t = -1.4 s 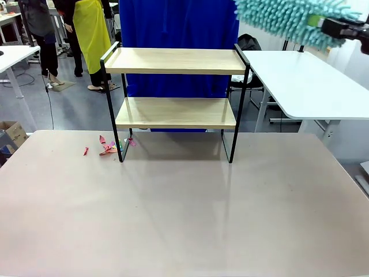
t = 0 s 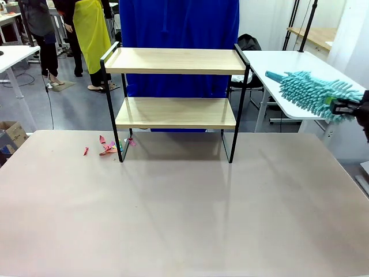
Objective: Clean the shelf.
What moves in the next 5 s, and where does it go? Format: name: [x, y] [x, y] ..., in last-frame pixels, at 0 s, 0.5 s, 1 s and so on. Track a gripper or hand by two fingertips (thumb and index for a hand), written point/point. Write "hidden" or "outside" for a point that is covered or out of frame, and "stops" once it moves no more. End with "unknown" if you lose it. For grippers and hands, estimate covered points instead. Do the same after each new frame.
human hand: outside outside outside [280, 89]/[271, 105] [285, 75]/[277, 87] [282, 75]/[275, 85] [280, 75]/[272, 85] [279, 74]/[272, 84] stops
robot's right gripper: [332, 100]/[327, 100] [331, 101]/[326, 101] [331, 101]/[326, 101] [331, 101]/[326, 101] [331, 101]/[326, 101] [336, 101]/[323, 101] [341, 100]/[322, 99] outside/[361, 45] outside outside outside

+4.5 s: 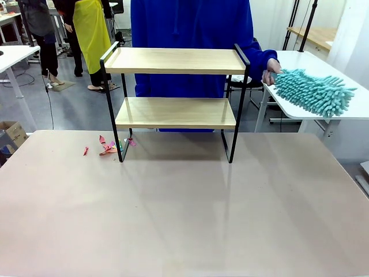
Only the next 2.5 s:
turquoise microfiber duster: [311, 92] [313, 90] [314, 84] hidden hidden hidden

